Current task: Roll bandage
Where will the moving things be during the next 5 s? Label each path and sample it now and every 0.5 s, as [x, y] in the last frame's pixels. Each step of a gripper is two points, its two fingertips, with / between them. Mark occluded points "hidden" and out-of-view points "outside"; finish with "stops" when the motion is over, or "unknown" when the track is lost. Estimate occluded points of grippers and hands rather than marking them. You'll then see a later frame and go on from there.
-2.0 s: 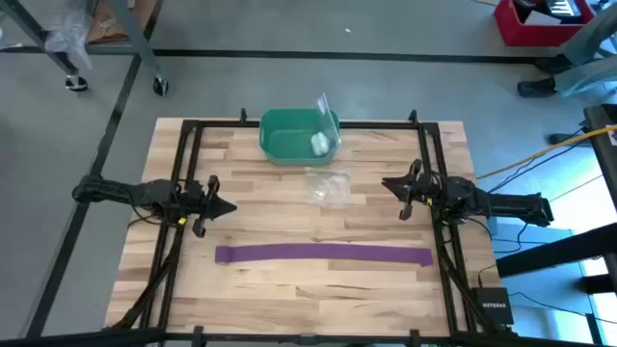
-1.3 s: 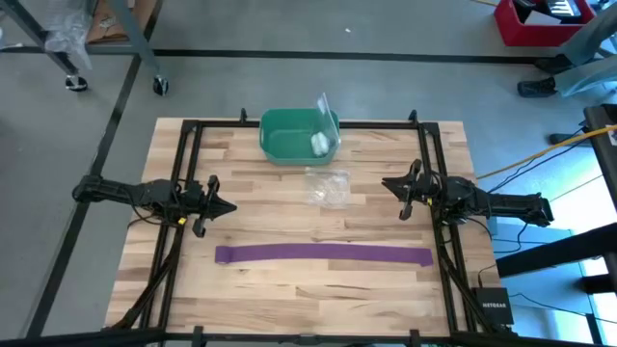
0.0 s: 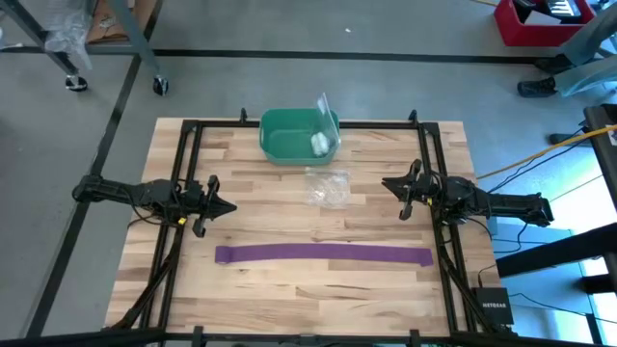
robot's left gripper: [239, 210]/[238, 210] [239, 210]/[238, 210] [238, 209]/[238, 209] [234, 197]/[234, 198] [260, 218]/[260, 219] [237, 244]/[237, 244] [217, 250]/[224, 255] [212, 250]/[223, 256] [216, 250]/[227, 255] [220, 252]/[230, 257] [223, 251]/[228, 255]

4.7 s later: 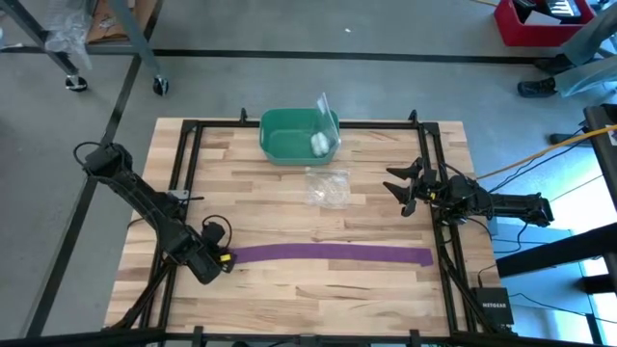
purple bandage: [324, 254] [325, 253] [327, 252] [335, 250] [345, 247] [355, 245] stops
robot's left gripper: [221, 251]/[229, 256] [223, 251]/[228, 255] [226, 244]/[230, 249] [261, 208]/[264, 215] [298, 202]/[298, 210] [300, 206]/[300, 213] [302, 206]/[302, 214] [294, 205]/[295, 213] [310, 205]/[311, 214] [316, 204]/[317, 212] [313, 199]/[315, 207]
robot's right gripper: [382, 183]/[385, 171] [383, 186]/[385, 173] [385, 198]/[384, 183] [361, 204]/[358, 188] [327, 205]/[326, 188] [309, 208]/[309, 192] [306, 206]/[306, 203] [324, 199]/[324, 198] [335, 201]/[335, 200] [327, 205]/[327, 204] [323, 208]/[322, 207]

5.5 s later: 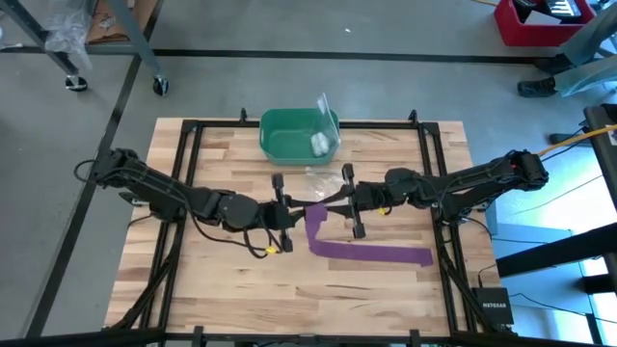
purple bandage: [353, 244] [348, 234] [309, 205] [271, 201] [286, 230] [288, 235] [288, 235] [290, 231] [295, 225] [312, 231] [317, 239]
robot's left gripper: [318, 204]/[318, 205] [307, 195]/[307, 196] [256, 159]/[256, 160] [262, 171]/[262, 172] [290, 197]/[291, 199] [293, 206]/[293, 207] [293, 204]/[293, 206] [294, 197]/[294, 198] [289, 184]/[290, 185] [302, 181]/[302, 181] [303, 197]/[303, 198]
robot's right gripper: [318, 210]/[318, 205] [342, 205]/[341, 189] [345, 186]/[344, 167] [352, 182]/[351, 163] [321, 210]/[318, 193] [309, 233]/[302, 216] [301, 236]/[295, 220] [297, 233]/[297, 232] [311, 254]/[310, 253] [330, 278]/[329, 278] [329, 270]/[328, 269]

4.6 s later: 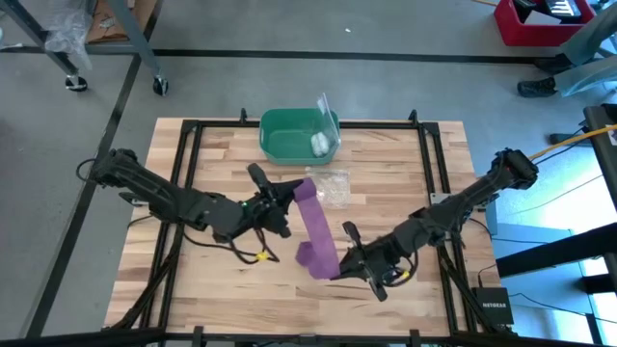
purple bandage: [316, 233] [317, 240] [309, 223] [303, 212] [302, 212] [303, 213] [304, 211] [304, 213] stops
robot's left gripper: [303, 181]/[303, 182] [302, 200]/[302, 200] [306, 209]/[306, 210] [308, 217]/[308, 217] [308, 217]/[308, 218] [308, 212]/[308, 212] [307, 208]/[307, 209] [307, 209]/[307, 210] [307, 208]/[307, 209] [308, 202]/[308, 203] [308, 200]/[309, 201]
robot's right gripper: [331, 281]/[331, 280] [328, 266]/[328, 266] [311, 211]/[311, 210] [303, 173]/[303, 172] [291, 186]/[292, 174] [308, 203]/[307, 183] [312, 202]/[312, 183] [334, 200]/[333, 181] [332, 228]/[329, 210] [313, 239]/[311, 222] [308, 233]/[308, 232]

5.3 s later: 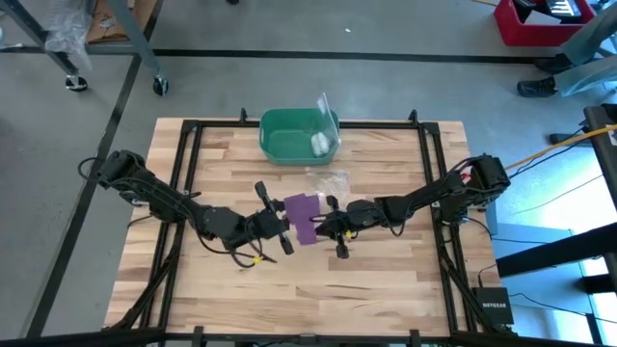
purple bandage: [303, 216] [302, 217] [301, 219] [301, 221] [317, 206] [328, 193] [323, 199] [323, 202] [325, 209] [317, 209] [313, 203]
robot's left gripper: [306, 202]/[307, 203] [301, 203]/[302, 204] [303, 205]/[304, 207] [303, 205]/[304, 206] [305, 217]/[305, 219] [305, 262]/[304, 264] [301, 271]/[300, 273] [297, 261]/[297, 263] [291, 250]/[291, 252] [291, 245]/[291, 246] [292, 243]/[292, 245]
robot's right gripper: [311, 233]/[311, 233] [320, 237]/[319, 229] [315, 233]/[312, 216] [305, 247]/[302, 239] [328, 210]/[328, 209] [338, 117]/[339, 116] [328, 134]/[330, 125] [333, 163]/[334, 143] [348, 185]/[348, 167] [336, 192]/[338, 177] [327, 175]/[331, 156]

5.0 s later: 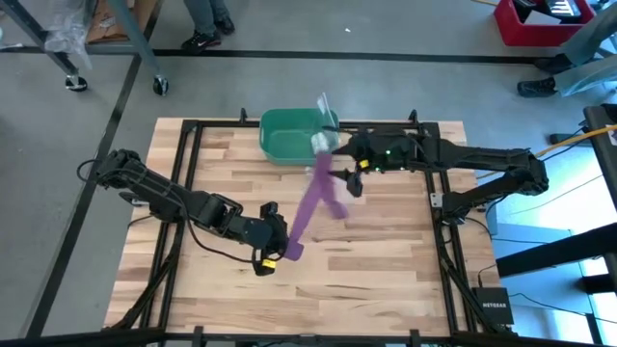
purple bandage: [313, 203] [299, 229] [304, 224] [300, 208] [301, 210] [301, 209] [295, 206] [284, 204] [274, 201] [290, 203] [291, 204]
robot's left gripper: [292, 243]/[292, 245] [294, 240]/[294, 242] [307, 202]/[307, 204] [308, 194]/[308, 195] [308, 194]/[308, 195] [308, 194]/[308, 195] [308, 194]/[308, 196] [302, 203]/[302, 205] [268, 175]/[268, 177] [293, 184]/[294, 186] [298, 188]/[299, 190]
robot's right gripper: [327, 175]/[331, 156] [348, 207]/[348, 188] [325, 222]/[324, 203] [316, 233]/[314, 213] [311, 218]/[312, 200] [309, 215]/[309, 212] [304, 221]/[304, 206] [313, 214]/[313, 212] [323, 211]/[323, 210] [311, 212]/[313, 197] [308, 217]/[308, 203]

